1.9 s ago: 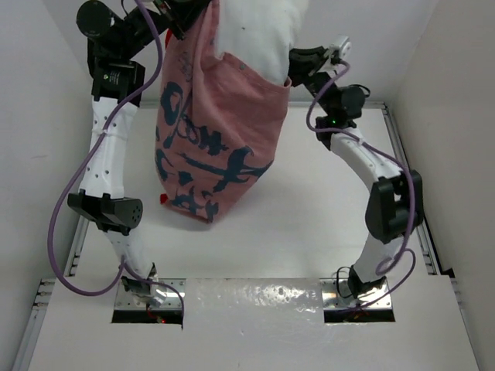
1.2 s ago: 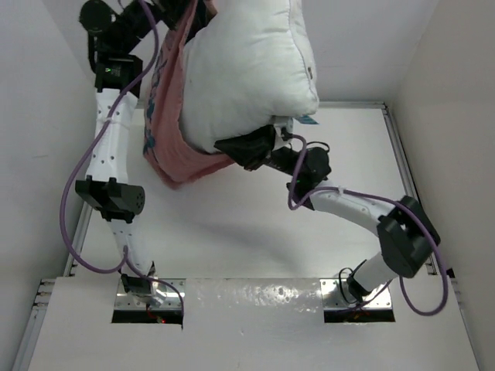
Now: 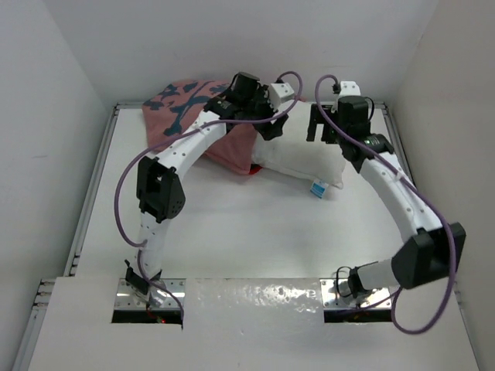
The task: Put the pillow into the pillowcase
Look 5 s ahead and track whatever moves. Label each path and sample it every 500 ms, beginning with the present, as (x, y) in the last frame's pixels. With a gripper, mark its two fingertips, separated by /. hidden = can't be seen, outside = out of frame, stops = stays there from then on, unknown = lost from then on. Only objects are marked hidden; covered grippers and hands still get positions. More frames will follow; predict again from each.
white pillow: (272, 139) (272, 139) (269, 140) (263, 139) (261, 141) (261, 142) (261, 142) (261, 143) (255, 146) stops
robot's left gripper: (269, 115)/(280, 132) (250, 117)/(255, 122) (269, 115)/(270, 117) (258, 126)/(259, 128) (249, 132)/(250, 138) (209, 155)/(212, 160) (203, 174)/(221, 190) (202, 178)/(215, 192) (182, 173)/(191, 195) (191, 171)/(192, 196) (196, 185)/(196, 188)
robot's right gripper: (309, 130)/(338, 130) (302, 142)/(327, 142) (279, 155)/(280, 155) (264, 124)/(265, 124) (262, 136)/(274, 139) (272, 150)/(275, 149) (262, 172)/(283, 155) (266, 168)/(272, 164) (254, 173)/(255, 173) stops

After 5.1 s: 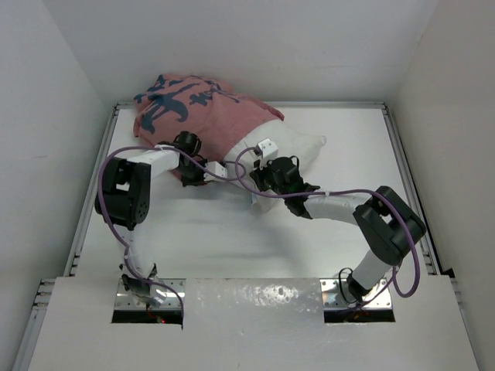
white pillow: (252, 148) (217, 180) (203, 193) (203, 193) (203, 193) (204, 193) (204, 193) (204, 193) (204, 193) (204, 190) (202, 190)
red printed pillowcase: (201, 121) (193, 128) (189, 131) (189, 131) (189, 131) (189, 131) (189, 131) (189, 131) (189, 131) (190, 129) (198, 132)
robot's left gripper: (198, 184)/(198, 186) (162, 173)/(162, 174) (145, 181)/(146, 182) (144, 181)/(145, 183) (147, 182)/(147, 183) (146, 178)/(147, 180) (145, 177)/(146, 178) (144, 176)/(145, 178) (143, 176)/(144, 178) (142, 168)/(143, 170) (146, 160)/(147, 162)
robot's right gripper: (251, 173)/(252, 173) (202, 206)/(207, 198) (215, 143)/(218, 140) (238, 168)/(253, 166) (242, 176)/(245, 176) (253, 180)/(269, 163) (265, 195)/(259, 170) (254, 188)/(242, 169) (245, 177)/(245, 177) (247, 156)/(247, 155) (245, 175)/(245, 174)

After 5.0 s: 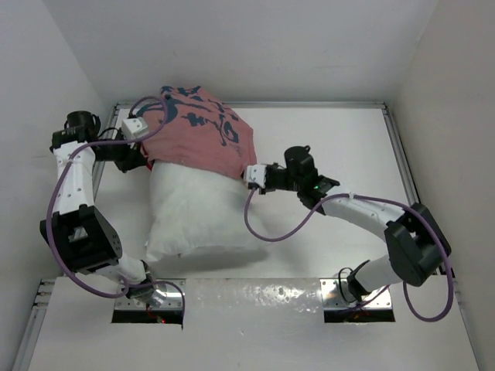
white pillow: (202, 189) (197, 201) (196, 201) (196, 184) (195, 73) (204, 52) (212, 42) (222, 41) (234, 48) (215, 66) (217, 80)
red printed pillowcase: (198, 131) (196, 139) (196, 139) (196, 136) (194, 119) (200, 112) (209, 98) (219, 95) (214, 101) (226, 122) (224, 127)
robot's left gripper: (146, 160)/(147, 162) (140, 165)/(141, 167) (138, 166)/(140, 168) (138, 167)/(140, 169) (119, 73)/(121, 75) (98, 14)/(100, 15) outside outside outside (137, 56)/(138, 56) (121, 16)/(123, 17)
robot's right gripper: (245, 175)/(245, 174) (249, 195)/(248, 172) (245, 202)/(240, 179) (238, 188)/(238, 187) (268, 62)/(269, 62) (293, 23)/(294, 23) outside (306, 12)/(306, 12) outside (297, 55)/(298, 55) (290, 19)/(291, 19)

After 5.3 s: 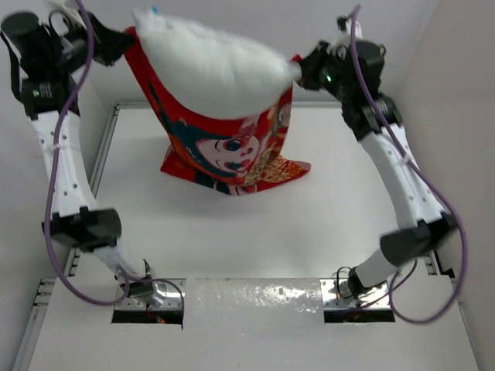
white pillow: (218, 87) (207, 58) (208, 56) (209, 57) (212, 60) (213, 68) (215, 82) (208, 96) (197, 92) (199, 98) (231, 124)
red printed pillowcase: (223, 130) (213, 107) (199, 94) (200, 89) (203, 88) (206, 91) (209, 101) (198, 95) (188, 88) (189, 92) (225, 120)
robot's left gripper: (127, 34)/(129, 35) (102, 19)/(104, 20) outside outside outside/(68, 1) (61, 2)/(63, 3) (53, 6)/(56, 8) outside outside outside outside
robot's right gripper: (290, 64)/(290, 64) (289, 20)/(289, 20) (325, 2)/(325, 3) outside (325, 22)/(325, 22) (315, 6)/(316, 6) (336, 16)/(337, 16) outside outside outside outside

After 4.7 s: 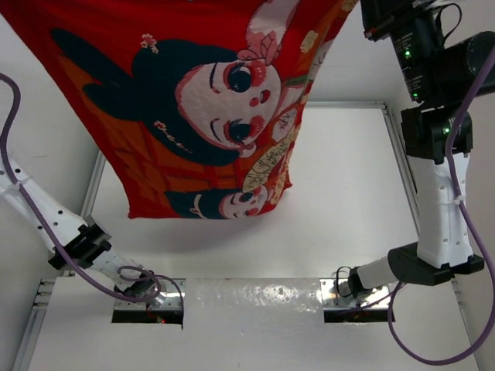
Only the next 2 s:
white pillow: (203, 102) (234, 131) (242, 147) (244, 153) (244, 153)
red printed pillowcase: (193, 97) (229, 128) (240, 146) (244, 153) (244, 153)
robot's left gripper: outside (123, 24)/(130, 26) (91, 96)/(114, 88) (104, 142)/(129, 142) (121, 182)/(144, 183)
robot's right gripper: outside (324, 33)/(328, 35) (340, 69)/(360, 84) (332, 126)/(356, 137) (329, 181)/(354, 192)

